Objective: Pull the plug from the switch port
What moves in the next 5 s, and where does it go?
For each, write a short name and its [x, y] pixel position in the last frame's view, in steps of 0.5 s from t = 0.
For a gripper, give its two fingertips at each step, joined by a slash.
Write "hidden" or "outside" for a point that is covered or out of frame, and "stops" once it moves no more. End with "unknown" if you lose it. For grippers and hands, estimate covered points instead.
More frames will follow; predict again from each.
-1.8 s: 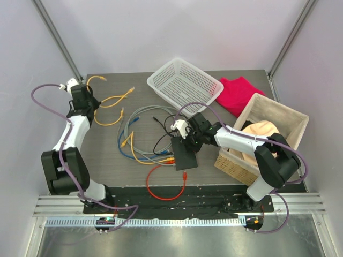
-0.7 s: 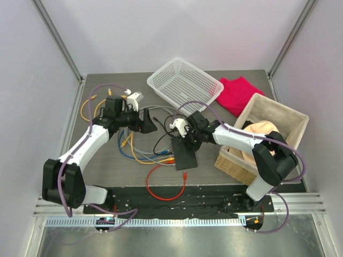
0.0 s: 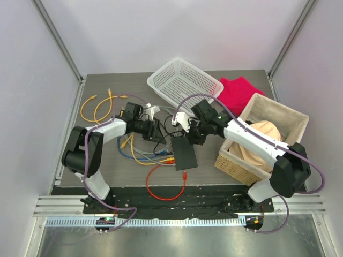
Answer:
blue ethernet cable: [139, 141] [138, 141] [138, 141] [138, 141] [138, 141] [136, 138] [118, 124] [102, 122] [80, 106] [107, 112] [95, 105]
robot's left gripper: [162, 142]/[166, 142] [169, 146]/[172, 147] [142, 132]/[149, 137] [115, 137]/[122, 137] [118, 136]/[124, 136] [120, 135]/[120, 135] [104, 104]/[104, 104] [88, 106]/[88, 106] [53, 72]/[53, 72] [91, 117]/[91, 117] [80, 122]/[82, 108]
robot's right gripper: [190, 143]/[190, 143] [193, 155]/[193, 155] [195, 157]/[195, 157] [193, 157]/[193, 157] [193, 156]/[193, 156] [192, 154]/[192, 154] [193, 153]/[193, 153] stops

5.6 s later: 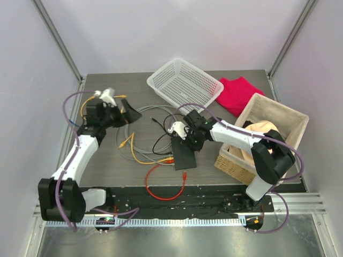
red ethernet cable: [166, 182] [166, 182] [166, 182] [166, 182] [167, 182] [168, 182] [168, 182] [168, 182] [171, 181] stops
robot's left gripper: [127, 119]/[140, 114] [154, 130]/[161, 133] [164, 139]/[167, 140] [167, 152]/[170, 153] [170, 151]/[174, 152] [174, 153]/[176, 153] [174, 153]/[176, 153] [173, 153]/[174, 153] [176, 152]/[176, 152] [172, 152]/[173, 152] [161, 150]/[161, 150]
robot's right gripper: [192, 150]/[192, 150] [197, 154]/[197, 154] [197, 156]/[197, 156] [194, 158]/[194, 158] [195, 158]/[195, 158] [194, 159]/[194, 159] [194, 159]/[194, 159] [194, 159]/[194, 159] [191, 156]/[191, 156] stops

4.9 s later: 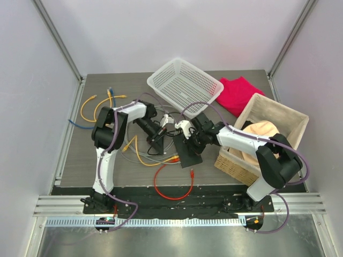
black cable: [166, 132] [154, 123] [144, 116] [159, 120] [162, 121] stops
robot's left gripper: [162, 153]/[163, 153] [131, 101]/[131, 101] [83, 79]/[91, 80] [113, 88]/[125, 89] [165, 146]/[171, 149] [171, 151]/[176, 154] [173, 152]/[177, 154] [176, 153]/[178, 155] stops
robot's right gripper: [190, 154]/[190, 154] [192, 155]/[192, 155] [193, 155]/[193, 155] [193, 155]/[193, 155] [196, 154]/[196, 154] stops

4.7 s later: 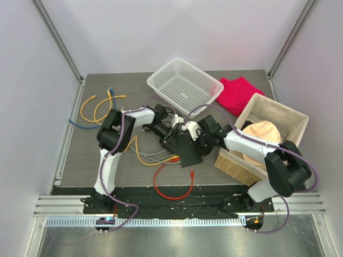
short gray cable: [141, 145] [141, 145] [141, 145] [141, 145] [141, 145] [141, 145] [141, 145] [141, 145] [140, 146] [134, 150] [131, 152]
coiled gray cable: [152, 134] [152, 134] [152, 134] [152, 134] [152, 134] [152, 134] [152, 134] [152, 134] [152, 134] [154, 130] [155, 128]
yellow ethernet cable: [148, 152] [148, 152] [148, 152] [148, 152] [148, 152] [148, 152] [148, 152] [148, 152] [147, 151] [145, 147] [144, 146]
red ethernet cable: [174, 180] [174, 180] [174, 180] [174, 180] [174, 180] [174, 180] [174, 180] [174, 180] [173, 180] [169, 176] [167, 174]
robot's left gripper: [175, 154]/[178, 154] [175, 153]/[177, 154] [175, 153]/[177, 154] [175, 154]/[177, 154] [175, 154]/[177, 154] [176, 154]/[177, 155] [176, 155]/[177, 155] [175, 155]/[176, 155] [168, 155]/[169, 155] [141, 120]/[141, 120] [118, 111]/[124, 115]

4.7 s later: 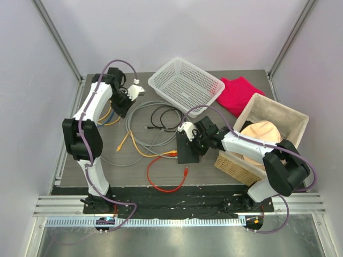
short gray cable: [131, 152] [131, 152] [131, 152] [130, 151] [99, 153] [76, 134] [83, 110] [89, 114] [87, 123] [92, 122] [94, 121]
yellow ethernet cable: [144, 146] [144, 146] [144, 146] [144, 146] [144, 146] [143, 141] [151, 139] stops
robot's left gripper: [125, 117]/[125, 117] [114, 121]/[119, 127] [112, 161]/[114, 172] [114, 166]/[114, 167] [79, 165]/[79, 165] [83, 146]/[83, 146] [90, 106]/[90, 106] [100, 122]/[100, 122] [97, 117]/[97, 117] [126, 105]/[135, 106] [164, 132]/[170, 135]

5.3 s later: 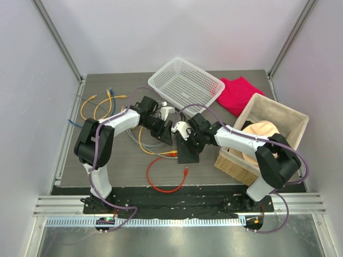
robot's left gripper: [167, 141]/[172, 144] [171, 145]/[175, 146] [175, 149]/[177, 150] [176, 151]/[177, 151] [176, 152]/[177, 152] [177, 151]/[177, 152] [176, 152]/[176, 152] [173, 154]/[173, 154] [172, 145]/[173, 147] [143, 122]/[153, 129] [143, 132]/[146, 133]

